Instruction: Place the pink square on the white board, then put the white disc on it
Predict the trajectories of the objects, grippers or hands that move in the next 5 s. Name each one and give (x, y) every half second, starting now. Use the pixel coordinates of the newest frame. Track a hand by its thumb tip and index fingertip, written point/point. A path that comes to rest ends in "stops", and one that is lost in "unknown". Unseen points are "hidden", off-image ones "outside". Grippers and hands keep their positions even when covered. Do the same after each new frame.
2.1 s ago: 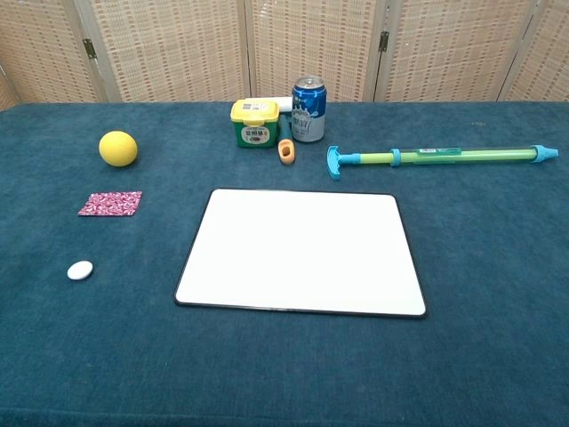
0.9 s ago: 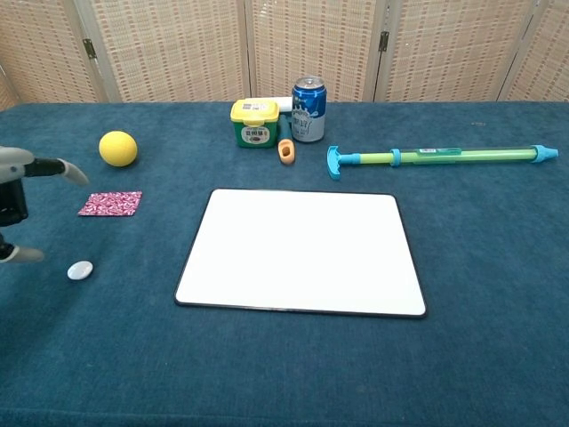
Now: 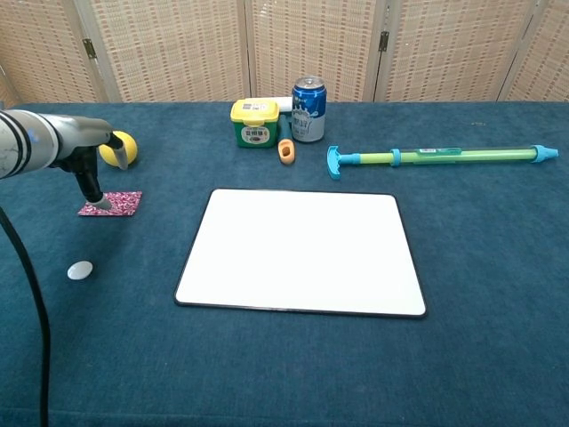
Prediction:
pink patterned card: (111, 204) (111, 204) (111, 204) (111, 204) (110, 204) (109, 204) (116, 199) (158, 191) (238, 217) (276, 234) (274, 236)
robot hand: (110, 207)/(124, 168) (105, 216)/(116, 178) (106, 220)/(117, 184) (105, 221)/(115, 191) (108, 220)/(116, 191) (107, 217)/(113, 191) (112, 212)/(118, 186) (153, 205)/(161, 177) (232, 233)/(241, 199) (269, 250)/(279, 214) (249, 246)/(262, 208)

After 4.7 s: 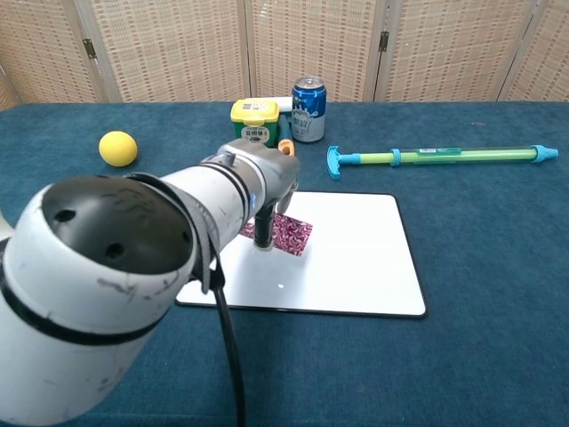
pink patterned card: (276, 232) (273, 239) (271, 244) stops
white disc: hidden hidden (80, 270) (80, 270) (80, 270) (80, 270) (80, 270) (76, 272) (77, 270) (111, 253) (161, 235)
robot hand: (269, 248)/(280, 213) (235, 245)/(250, 205) (184, 250)/(203, 207) (86, 279)/(107, 240) (82, 282)/(101, 246) (78, 284)/(93, 252) (82, 285)/(91, 259) (79, 284)/(82, 262) (80, 282)/(82, 260) (114, 265)/(117, 243) (164, 248)/(166, 225)

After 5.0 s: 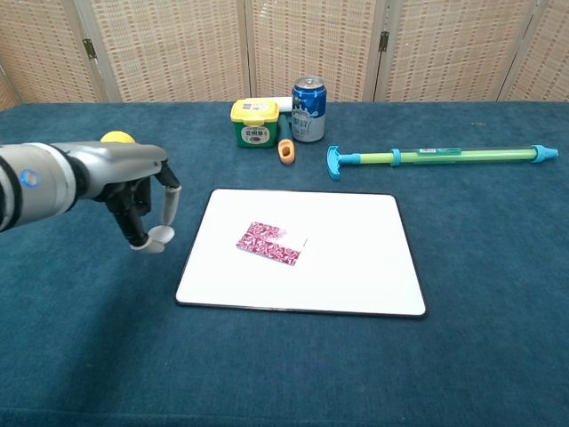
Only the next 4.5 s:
white disc: (161, 235) (220, 235) (255, 232) (278, 230) (276, 232) (270, 234) (262, 235) stops
robot hand: (164, 248)/(166, 225) (222, 247)/(224, 224) (257, 245)/(258, 223) (281, 239)/(282, 220) (278, 242)/(279, 223) (272, 244)/(273, 225) (262, 245)/(269, 223) (253, 239)/(271, 209) (176, 217)/(207, 163) (68, 196)/(113, 117)

